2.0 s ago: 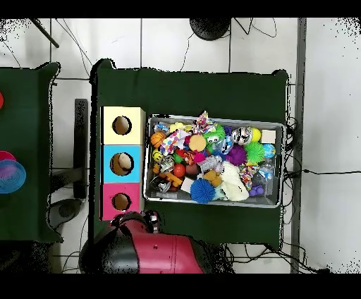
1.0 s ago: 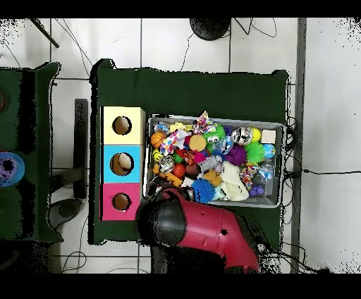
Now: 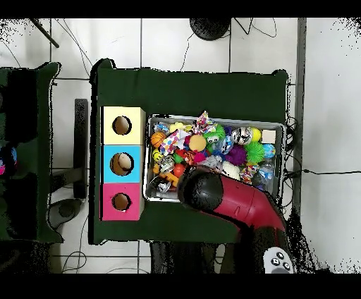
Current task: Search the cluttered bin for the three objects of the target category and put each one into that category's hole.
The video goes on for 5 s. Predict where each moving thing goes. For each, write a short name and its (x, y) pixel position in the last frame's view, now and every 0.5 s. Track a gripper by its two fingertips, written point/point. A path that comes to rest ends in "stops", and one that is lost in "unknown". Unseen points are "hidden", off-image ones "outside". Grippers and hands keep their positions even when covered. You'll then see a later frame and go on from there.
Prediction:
gripper: (199, 170)/(211, 172) (199, 165)/(211, 167) (208, 163)/(219, 165) (211, 164)/(222, 166) (212, 160)/(223, 162) (217, 159)/(227, 162) (212, 163)/(223, 168) (210, 163)/(220, 169) (212, 161)/(222, 166) (225, 154)/(235, 160) (236, 154)/(245, 161)

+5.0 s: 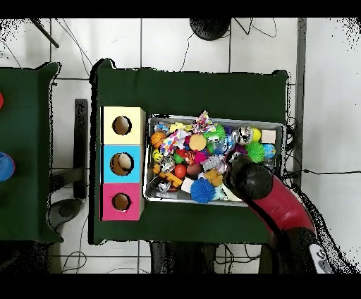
gripper: (236, 154)/(245, 161) (238, 147)/(247, 154) (229, 141)/(237, 147) (221, 137)/(229, 143) (213, 137)/(220, 140) (207, 144)/(208, 144) (206, 145)/(207, 145) (205, 152)/(206, 152) (203, 157)/(204, 157) (194, 162)/(196, 162) (184, 174)/(185, 174)

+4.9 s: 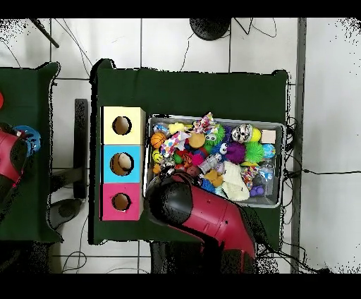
crumpled blue and silver wrapper: hidden hidden hidden hidden hidden hidden (129, 187) (130, 185) (127, 181) (118, 182) (117, 183)
gripper: (185, 172)/(186, 173) (172, 183)/(173, 183) (159, 190)/(160, 190) (154, 190)/(155, 190) (154, 186)/(155, 187) (145, 185)/(146, 186) (134, 185)/(135, 186) (133, 184)/(134, 185) (133, 181)/(134, 182) (123, 181)/(124, 182) (120, 188)/(120, 189)

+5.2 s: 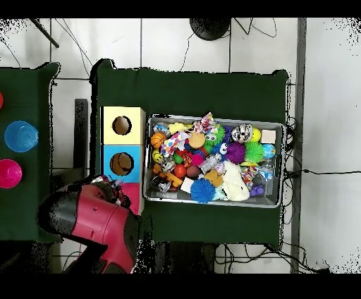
crumpled blue and silver wrapper: (117, 184) (135, 168) (149, 154) (136, 157) (121, 165) (123, 166) (130, 162) (123, 166) (121, 170) (124, 169) (124, 169)
gripper: (121, 185)/(122, 186) (140, 165)/(141, 166) (159, 152)/(159, 153) (140, 156)/(140, 157) (125, 167)/(125, 168) (132, 161)/(133, 161) (136, 159)/(137, 160) (128, 162)/(129, 163) (126, 166)/(127, 167) (131, 166)/(131, 167) (130, 166)/(131, 166)

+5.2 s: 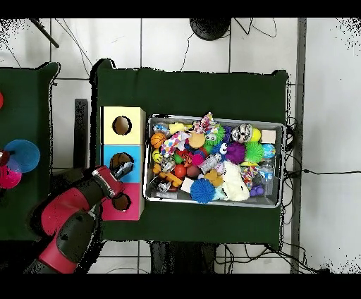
gripper: (130, 165)/(131, 166) (132, 167)/(133, 168) (129, 165)/(136, 174) (128, 164)/(135, 174) (135, 163)/(141, 173) (165, 153)/(169, 165) (199, 158)/(201, 171) (219, 173)/(224, 185) (220, 181)/(227, 191) (227, 181)/(234, 190) (213, 174)/(221, 184)

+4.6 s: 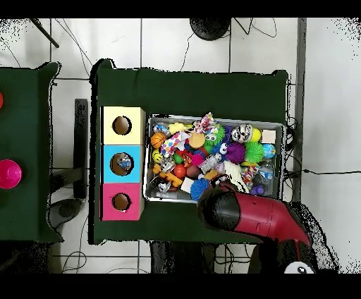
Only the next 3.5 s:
gripper: (227, 179)/(234, 189) (208, 175)/(216, 184) (178, 173)/(187, 182) (152, 155)/(162, 163) (154, 148)/(164, 156) (155, 148)/(165, 156) (157, 146)/(166, 154) (162, 139)/(172, 147)

